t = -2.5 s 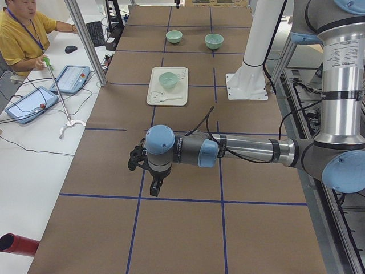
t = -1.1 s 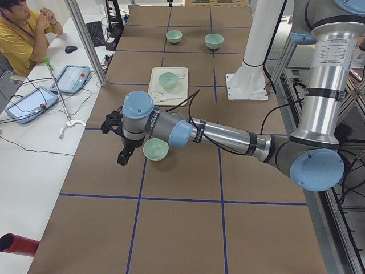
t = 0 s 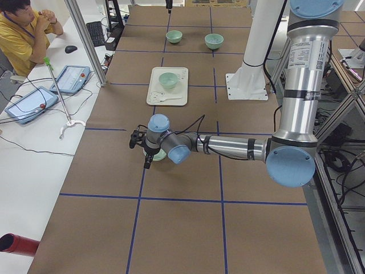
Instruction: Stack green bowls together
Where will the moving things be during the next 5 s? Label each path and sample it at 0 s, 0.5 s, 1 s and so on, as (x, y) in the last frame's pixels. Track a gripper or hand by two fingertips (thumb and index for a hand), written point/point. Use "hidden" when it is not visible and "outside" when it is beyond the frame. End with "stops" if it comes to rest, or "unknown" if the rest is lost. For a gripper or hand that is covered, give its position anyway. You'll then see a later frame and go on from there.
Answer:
green bowl: (156, 150) (155, 150) (154, 142) (152, 129) (157, 95) (161, 71) (164, 74) (167, 78) stops
hand on the right: (42, 14)/(39, 13) (39, 13)/(36, 11) (40, 13)/(39, 9) (44, 13)/(46, 7) (43, 14)/(43, 11) (42, 15)/(40, 14) stops
robot's left gripper: (146, 167)/(150, 152) (152, 166)/(155, 154) (154, 158)/(154, 156) (148, 135)/(148, 134) (151, 90)/(151, 90) (164, 79)/(164, 78) (167, 83)/(167, 82) (168, 85)/(168, 84) (167, 85)/(167, 85) (156, 92)/(158, 83) (132, 130)/(141, 117)

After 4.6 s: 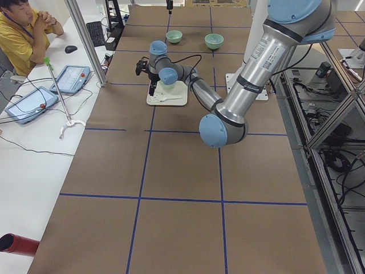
green bowl: (174, 37) (174, 37) (174, 37) (174, 37) (174, 37) (173, 40) (170, 49) (166, 59) (166, 67) (169, 74) (169, 75)
robot's left gripper: (153, 95)/(156, 85) (129, 138)/(139, 125) (138, 190)/(145, 170) (148, 201)/(152, 180) (148, 201)/(152, 180) (148, 201)/(152, 180) (151, 204)/(155, 183) stops
robot's right gripper: (170, 15)/(168, 11) (171, 17)/(169, 13) (171, 19)/(170, 15) (171, 28)/(170, 23) (172, 35)/(171, 31) (172, 34)/(172, 34) (165, 40)/(165, 40) (164, 57)/(164, 57) (167, 65)/(167, 64) (169, 68)/(169, 68) (170, 69)/(170, 69)

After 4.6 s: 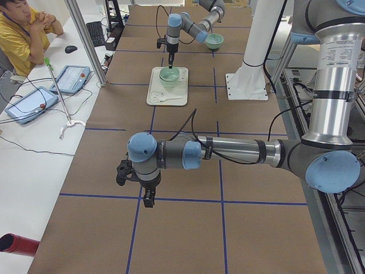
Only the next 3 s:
hand on the left: (40, 16)/(49, 17) (40, 16)/(49, 17) (40, 16)/(49, 17) (40, 17)/(49, 17) (40, 18)/(49, 19) (41, 20)/(49, 23) (41, 23)/(49, 28)
hand on the right: (41, 16)/(37, 14) (41, 16)/(37, 15) (41, 16)/(37, 15) (41, 17)/(37, 15) (41, 17)/(38, 16) (42, 18)/(39, 19) (42, 19)/(40, 21)
robot's left gripper: (152, 203)/(156, 182) (152, 203)/(156, 182) (152, 203)/(156, 182) (152, 203)/(156, 182) (152, 201)/(156, 180) (150, 197)/(155, 176) (149, 196)/(155, 175)
robot's right gripper: (169, 68)/(169, 68) (169, 69)/(169, 69) (168, 70)/(168, 68) (160, 58)/(162, 53) (156, 27)/(155, 21) (172, 8)/(169, 3) (178, 7)/(177, 2)

